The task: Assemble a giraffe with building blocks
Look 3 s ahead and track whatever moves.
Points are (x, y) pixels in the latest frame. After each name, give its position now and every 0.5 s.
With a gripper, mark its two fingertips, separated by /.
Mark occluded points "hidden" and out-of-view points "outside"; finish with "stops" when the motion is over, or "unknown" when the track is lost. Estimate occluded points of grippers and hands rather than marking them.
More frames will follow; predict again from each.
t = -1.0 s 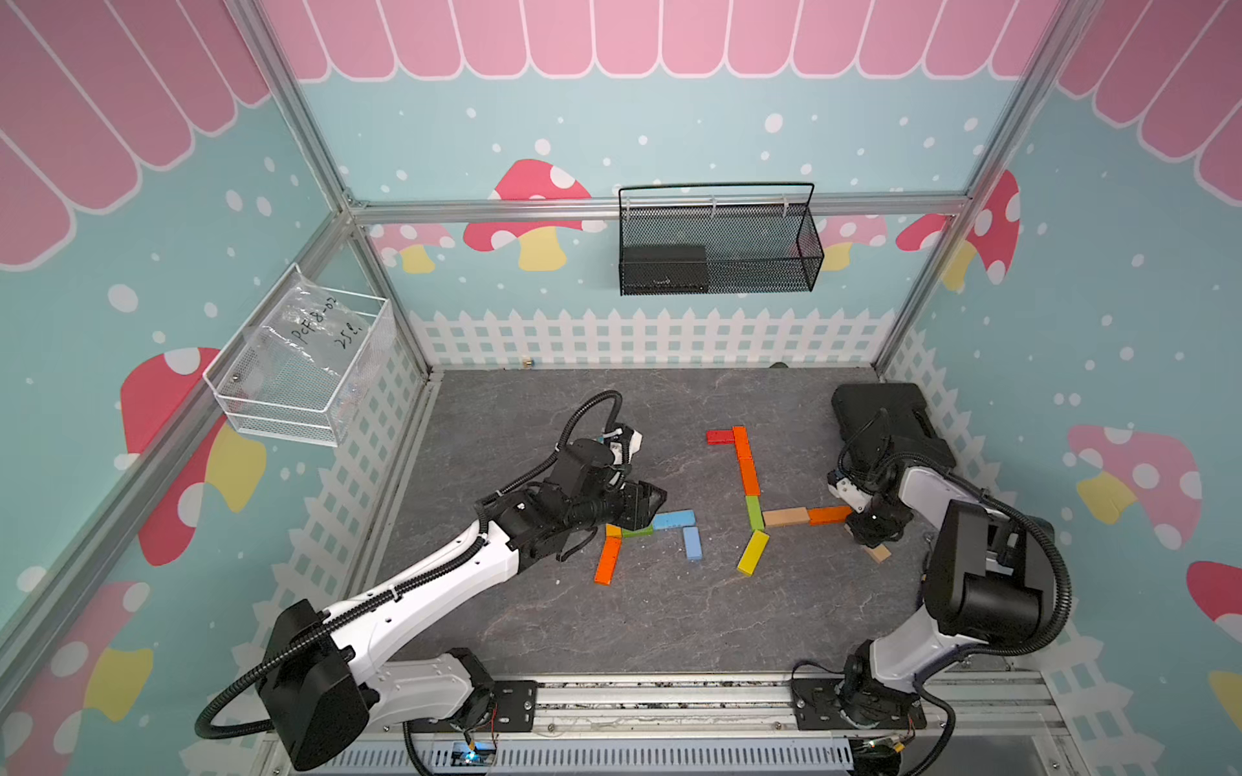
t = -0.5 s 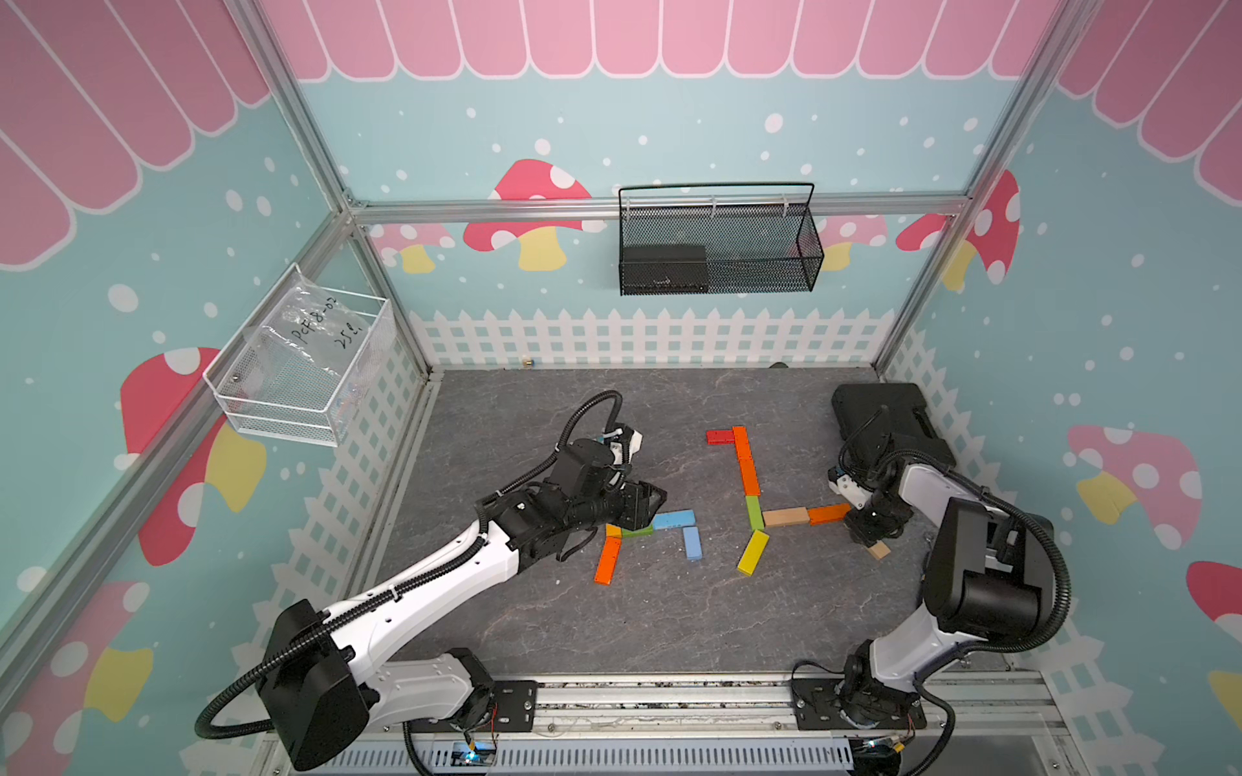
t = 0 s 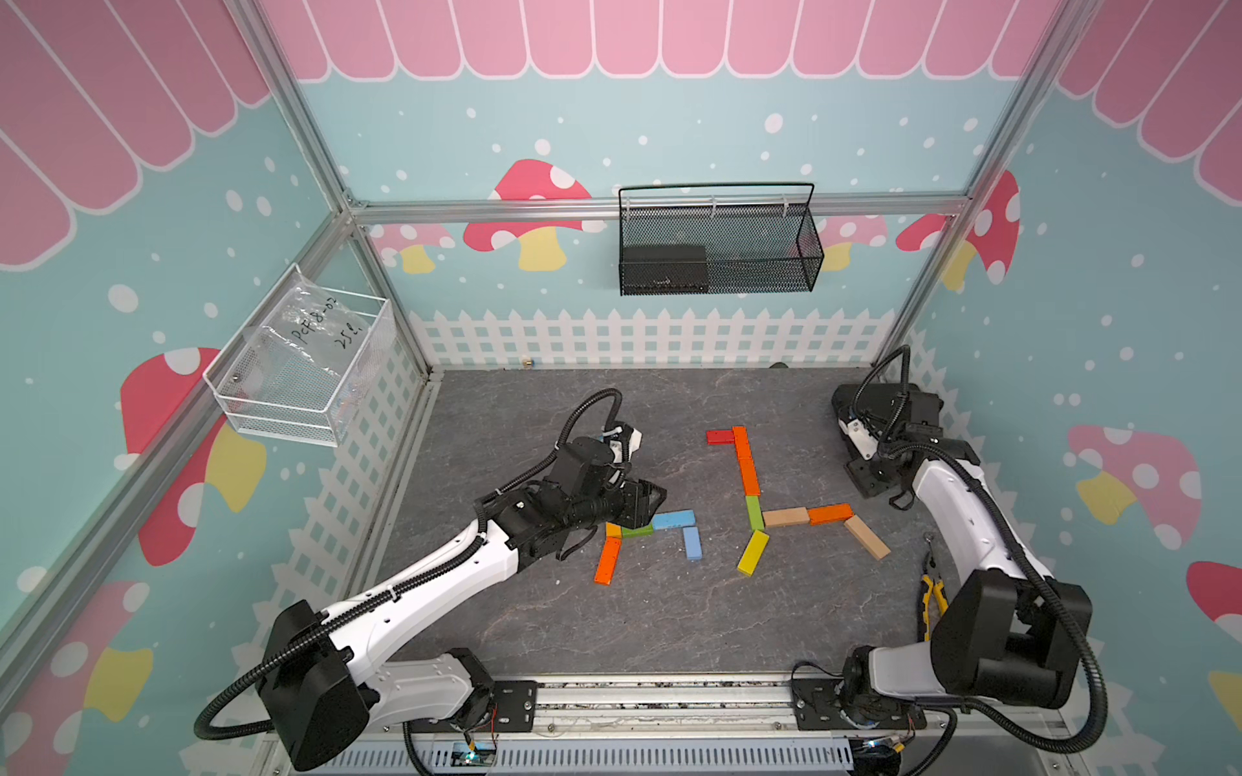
robot's left gripper: (641, 488)/(665, 494) (593, 453)/(624, 454) (474, 479)/(522, 459) (441, 492)/(490, 466) (446, 492)/(493, 472) (461, 464)/(509, 452) (462, 466)/(509, 454)
robot's right gripper: (853, 477)/(882, 461) (779, 429)/(811, 411) (781, 458)/(831, 442) (783, 467)/(832, 456) (793, 468)/(843, 462) stops

